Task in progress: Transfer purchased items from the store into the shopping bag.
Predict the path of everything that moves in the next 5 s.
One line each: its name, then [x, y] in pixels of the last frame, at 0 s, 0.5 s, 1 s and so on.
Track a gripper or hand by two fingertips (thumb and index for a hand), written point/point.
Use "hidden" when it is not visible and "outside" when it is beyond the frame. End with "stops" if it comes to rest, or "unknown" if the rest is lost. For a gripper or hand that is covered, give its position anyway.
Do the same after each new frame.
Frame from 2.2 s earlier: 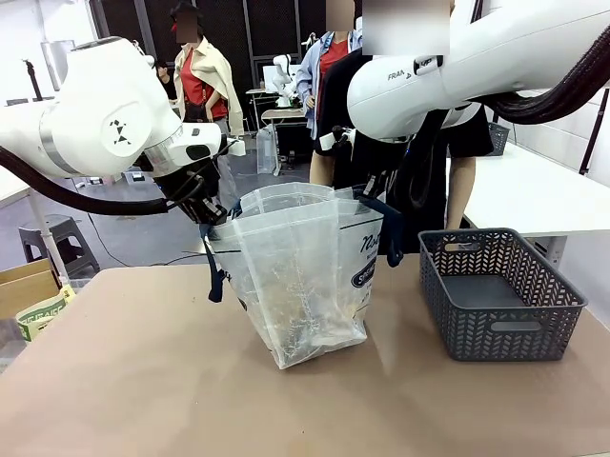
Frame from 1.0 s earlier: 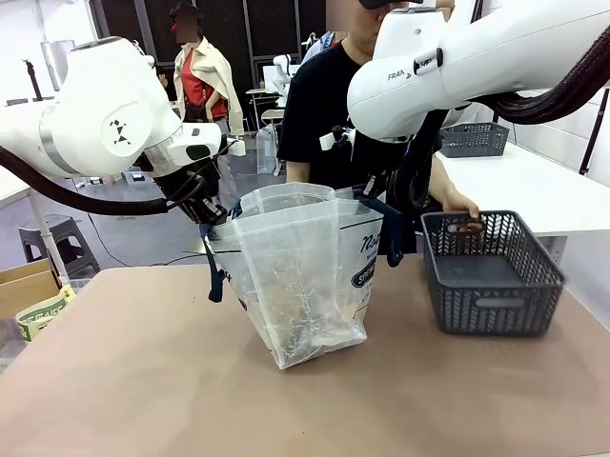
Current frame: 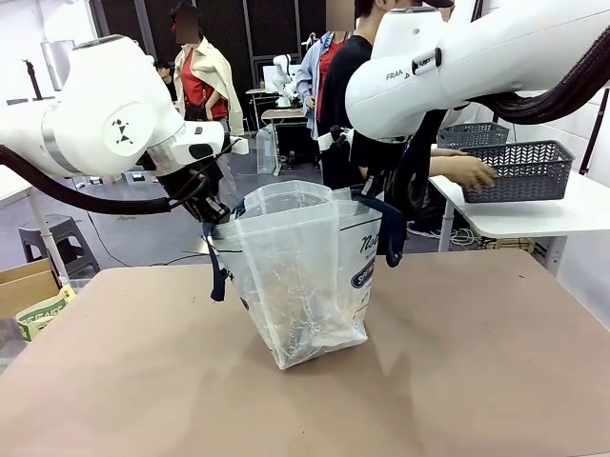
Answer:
translucent shopping bag with blue handles: [298, 271] [301, 271] [304, 270] [306, 271] [305, 271] [307, 269] stops
gray perforated plastic basket: [515, 172] [530, 177] [545, 181] stops
gray perforated plastic basket: [473, 140] [473, 140] [473, 140] [473, 140] [473, 140] [473, 140] [473, 140] [473, 140] [471, 141] [484, 148] [497, 154]
hand on the left: [483, 164]/[498, 174] [504, 165]/[521, 176] [526, 166]/[544, 178] [429, 239]/[429, 253] [405, 259]/[398, 273] [399, 262]/[393, 276] [401, 263]/[395, 277] [396, 263]/[390, 277] stops
hand on the right: [468, 154]/[464, 164] [484, 156]/[478, 165] [501, 158]/[493, 166] outside outside outside outside [422, 134]/[430, 136] [456, 131]/[456, 141] [464, 142]/[468, 144] [473, 153]/[480, 147]
robot's left gripper: [225, 240]/[225, 240] [249, 233]/[249, 233] [262, 228]/[261, 228] [259, 228]/[259, 228] [259, 226]/[259, 225] [267, 224]/[267, 224] [279, 219]/[279, 219] [284, 215]/[283, 215] [287, 218]/[287, 218] [295, 220]/[289, 218] [320, 214]/[299, 209]
robot's right gripper: [369, 218]/[369, 218] [352, 213]/[352, 213] [344, 213]/[344, 214] [341, 214]/[341, 214] [336, 215]/[336, 215] [331, 214]/[330, 214] [318, 213]/[317, 213] [309, 211]/[308, 211] stops

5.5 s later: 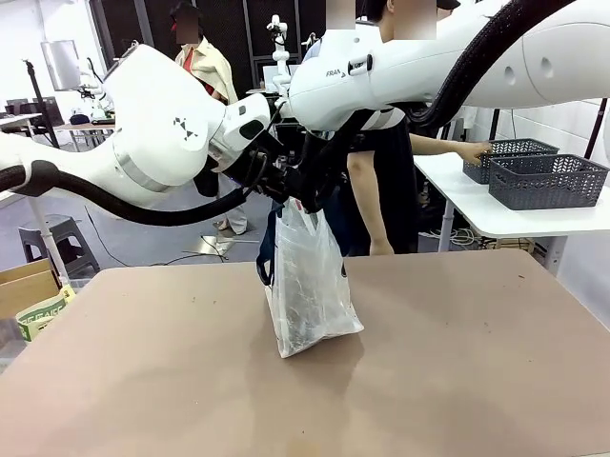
robot's left gripper: [319, 207]/[290, 202] [320, 204]/[291, 198] [321, 205]/[292, 198] [323, 198]/[293, 192] [323, 210]/[294, 202] [320, 208]/[289, 197] [313, 209]/[279, 194] [306, 211]/[269, 195] [305, 219]/[267, 204] [312, 224]/[275, 211] [316, 223]/[282, 213]

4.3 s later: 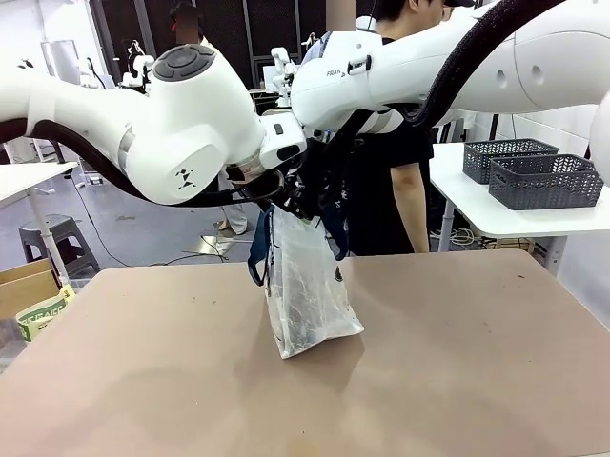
robot's left gripper: [308, 224]/[271, 210] [316, 223]/[279, 213] [312, 222]/[288, 215] [303, 221]/[297, 218] stops
robot's right gripper: [304, 217]/[303, 217] [304, 218]/[303, 217] [304, 218]/[303, 218] [304, 218]/[303, 218] [302, 219]/[301, 219] [301, 219]/[301, 219] [308, 207]/[288, 204] [338, 199]/[303, 188] [383, 194]/[353, 183] [421, 203]/[406, 214] [421, 201]/[406, 216]

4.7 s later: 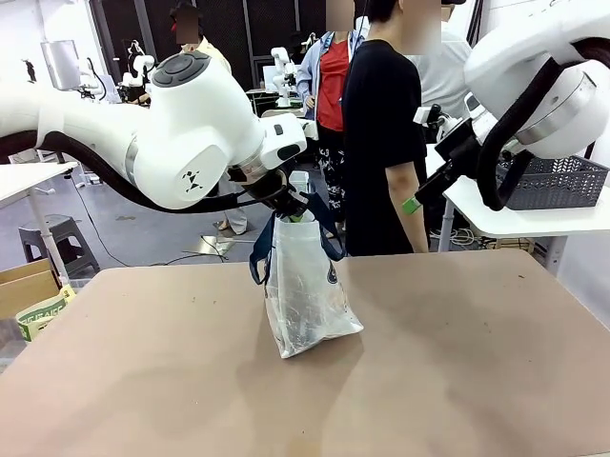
translucent shopping bag with blue handles: [308, 268] [308, 268] [294, 263] [241, 256] [214, 248] [215, 242] [207, 248] [163, 224] [139, 225] [120, 225] [119, 227]
robot's left gripper: [299, 220]/[298, 220] [299, 220]/[298, 220] [292, 212]/[291, 212] [237, 183]/[236, 183] [207, 189]/[207, 189] [204, 182]/[203, 182] [202, 186]/[202, 186] [149, 164]/[149, 164] [102, 167]/[102, 166] [110, 172]/[110, 171] [109, 174]/[108, 173]

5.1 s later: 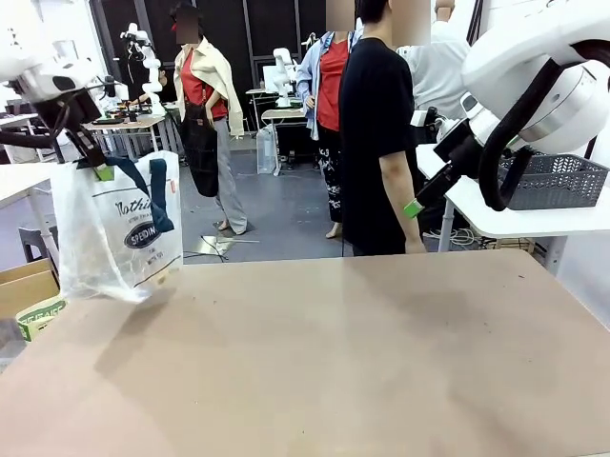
translucent shopping bag with blue handles: [118, 228] [125, 259] [126, 264] stops
robot's left gripper: [108, 178]/[108, 178] [105, 211]/[104, 211] [105, 224]/[105, 224] [105, 224]/[105, 224] [110, 221]/[102, 216] [115, 214]/[98, 205] [118, 209]/[99, 199] [116, 208]/[98, 197] [116, 208]/[99, 196] [142, 195]/[143, 176] [188, 182]/[199, 160]

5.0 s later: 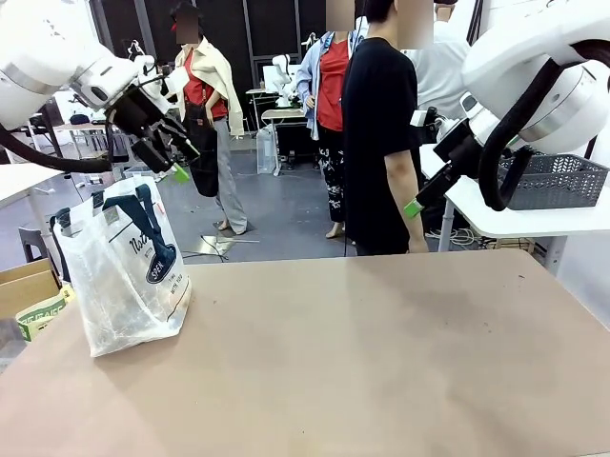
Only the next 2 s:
robot's left gripper: [188, 182]/[199, 160] [193, 197]/[209, 178] stops

